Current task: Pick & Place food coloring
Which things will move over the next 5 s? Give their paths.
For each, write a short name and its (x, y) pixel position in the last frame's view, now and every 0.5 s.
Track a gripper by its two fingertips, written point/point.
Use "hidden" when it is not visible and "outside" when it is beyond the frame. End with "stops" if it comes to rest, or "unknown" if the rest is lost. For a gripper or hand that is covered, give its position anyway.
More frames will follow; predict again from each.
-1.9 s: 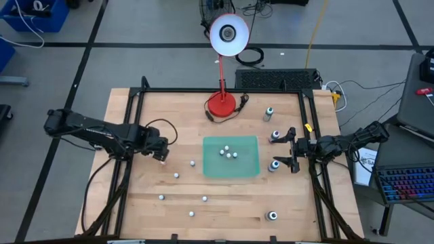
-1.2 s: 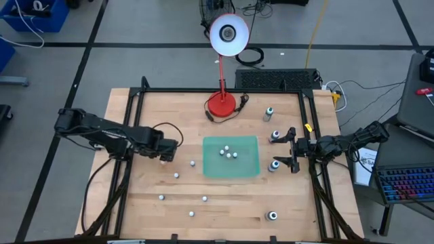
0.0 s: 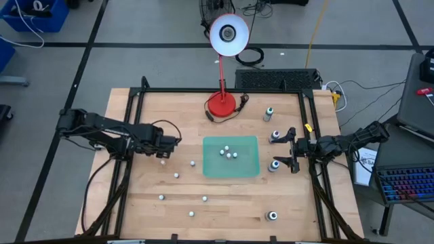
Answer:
robot's left gripper: (145, 152)/(156, 155) (144, 153)/(155, 156) (144, 154)/(155, 157) (146, 154)/(153, 156) (149, 153)/(152, 154) (165, 145)/(167, 146) (205, 134)/(206, 137) (213, 147)/(213, 150) (211, 145)/(211, 148) (210, 145)/(211, 150) (205, 142)/(207, 152)

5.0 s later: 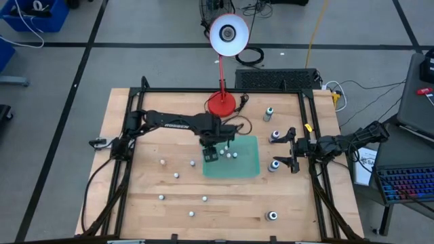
small white-capped food coloring bottle: (193, 163) hidden hidden hidden hidden hidden hidden hidden hidden (213, 158) (213, 158)
robot's left gripper: (207, 141)/(209, 151) (195, 153)/(196, 164) (193, 158)/(194, 167) (193, 160)/(194, 168) (193, 160)/(194, 164) (195, 155)/(195, 158) (212, 149)/(212, 151) (212, 156)/(212, 159) (213, 156)/(213, 161) (205, 148)/(206, 158) (166, 153)/(172, 158)

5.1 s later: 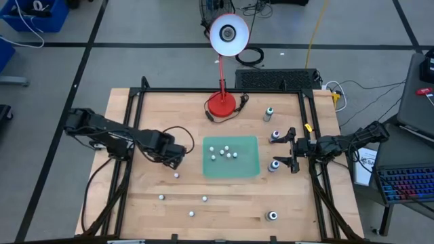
robot's left gripper: (160, 155)/(167, 160) (159, 159)/(166, 163) (159, 161)/(166, 165) (160, 161)/(167, 165) (164, 162)/(166, 163) (208, 145)/(208, 148) (224, 157)/(223, 160) (224, 157)/(223, 159) (221, 154)/(221, 158) (221, 148)/(221, 154) (191, 150)/(193, 156)

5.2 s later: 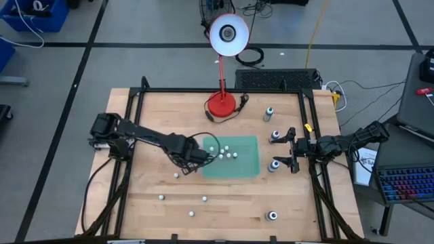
robot's left gripper: (178, 151)/(182, 157) (178, 160)/(184, 169) (176, 168)/(181, 176) (175, 172)/(179, 179) (176, 173)/(179, 177) (177, 173)/(179, 175) (184, 170)/(185, 172) (212, 158)/(213, 161) (218, 164)/(219, 167) stops

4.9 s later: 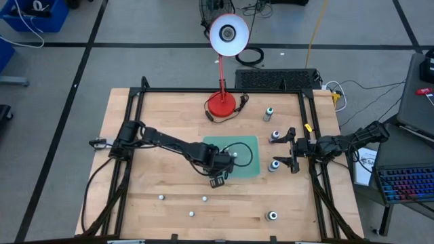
robot's left gripper: (218, 166)/(220, 171) (205, 171)/(206, 177) (169, 189)/(173, 194) (164, 188)/(171, 196) (160, 192)/(166, 201) (159, 192)/(165, 200) (160, 194)/(164, 200) (168, 193)/(169, 196) (205, 174)/(206, 178) (228, 160)/(229, 164) (226, 163)/(226, 166)

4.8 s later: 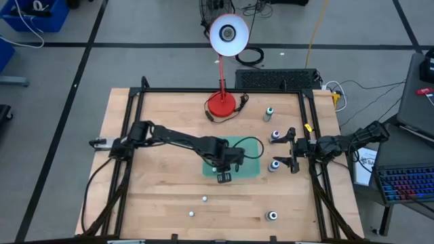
small white-capped food coloring bottle: (205, 199) (205, 199) (205, 199) (205, 199) (205, 199) hidden hidden (186, 203) hidden hidden (184, 208)
robot's left gripper: (227, 163)/(228, 166) (225, 163)/(226, 166) (223, 163)/(224, 167) (226, 160)/(229, 169) (220, 165)/(222, 176) (211, 196)/(210, 207) (205, 187)/(206, 197) (199, 189)/(200, 199) (180, 194)/(184, 204) (187, 183)/(196, 188) (201, 208)/(211, 207)

